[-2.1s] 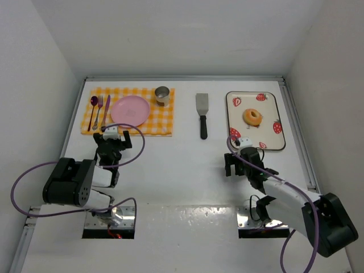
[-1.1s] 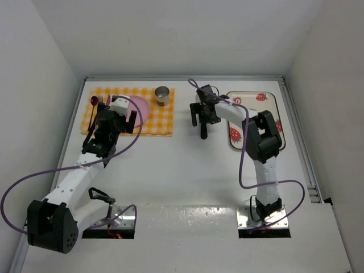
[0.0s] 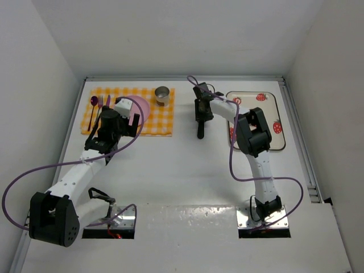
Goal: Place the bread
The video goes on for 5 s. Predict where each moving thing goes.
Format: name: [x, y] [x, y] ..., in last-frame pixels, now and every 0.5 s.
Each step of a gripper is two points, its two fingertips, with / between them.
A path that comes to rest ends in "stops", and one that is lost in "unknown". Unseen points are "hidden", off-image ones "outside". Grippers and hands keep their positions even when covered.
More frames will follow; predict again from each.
ring-shaped bread: hidden hidden hidden hidden [252, 117] [250, 116] [245, 112] [240, 108] [238, 105] [237, 103] [236, 102]
metal spatula with black handle: [202, 115] [211, 113] [240, 124] [262, 134] [269, 136] [266, 135] [260, 131] [255, 124] [252, 120] [246, 116] [241, 116]
robot's left gripper: [113, 118]/[134, 124] [115, 119]/[135, 124] [117, 116]/[137, 122] stops
robot's right gripper: [200, 121]/[205, 120] [210, 116]/[215, 115] [236, 131]/[241, 130] [270, 145]/[276, 145] [270, 143]/[276, 142] [265, 145]/[271, 144] [260, 139]/[266, 138] [255, 132]/[260, 131] [251, 128]/[256, 127] [246, 124]/[251, 124] [237, 122]/[242, 121]

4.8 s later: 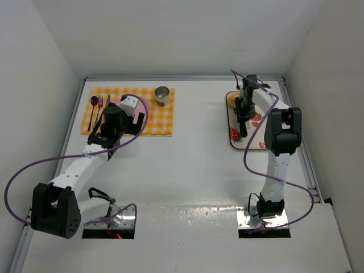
ring-shaped bread: [236, 102] [237, 102] [238, 102] [226, 96] [196, 92] [151, 101] [140, 107] [139, 106] [136, 107] stops
metal spatula with black handle: [242, 114] [239, 118] [240, 117] [230, 114] [204, 110] [162, 115] [150, 119] stops
robot's left gripper: [120, 116]/[139, 123] [120, 116]/[139, 123] [120, 116]/[139, 123] [118, 117]/[137, 123] [99, 132]/[120, 132] [90, 143]/[112, 144] [92, 141]/[113, 143] stops
robot's right gripper: [239, 122]/[244, 121] [236, 125]/[241, 125] [237, 123]/[242, 123] [236, 118]/[241, 118] [201, 106]/[206, 105] [158, 117]/[163, 115] [151, 125]/[155, 122] [148, 124]/[152, 121] [150, 123]/[153, 118] [152, 122]/[154, 117] [153, 120]/[154, 115]

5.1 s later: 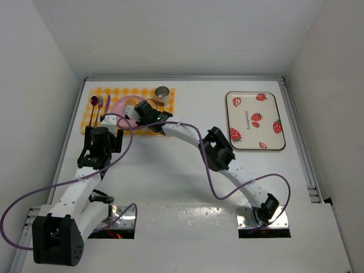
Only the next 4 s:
metal spatula with black handle: [149, 120] [149, 120] [151, 119] [154, 107] [156, 90] [209, 96] [209, 126] stops
robot's left gripper: [93, 139]/[114, 141] [93, 139]/[114, 141] [93, 139]/[114, 141] [93, 140]/[114, 142] [94, 140]/[115, 142] [97, 135]/[118, 136] [100, 135]/[121, 135] [100, 133]/[120, 133] [96, 142]/[116, 140]
robot's right gripper: [153, 119]/[154, 114] [153, 120]/[154, 115] [157, 117]/[158, 112] [160, 109]/[161, 104] [161, 94]/[162, 89] [220, 99]/[226, 98] [206, 134]/[212, 134] [204, 136]/[222, 134] [227, 155]/[246, 156]

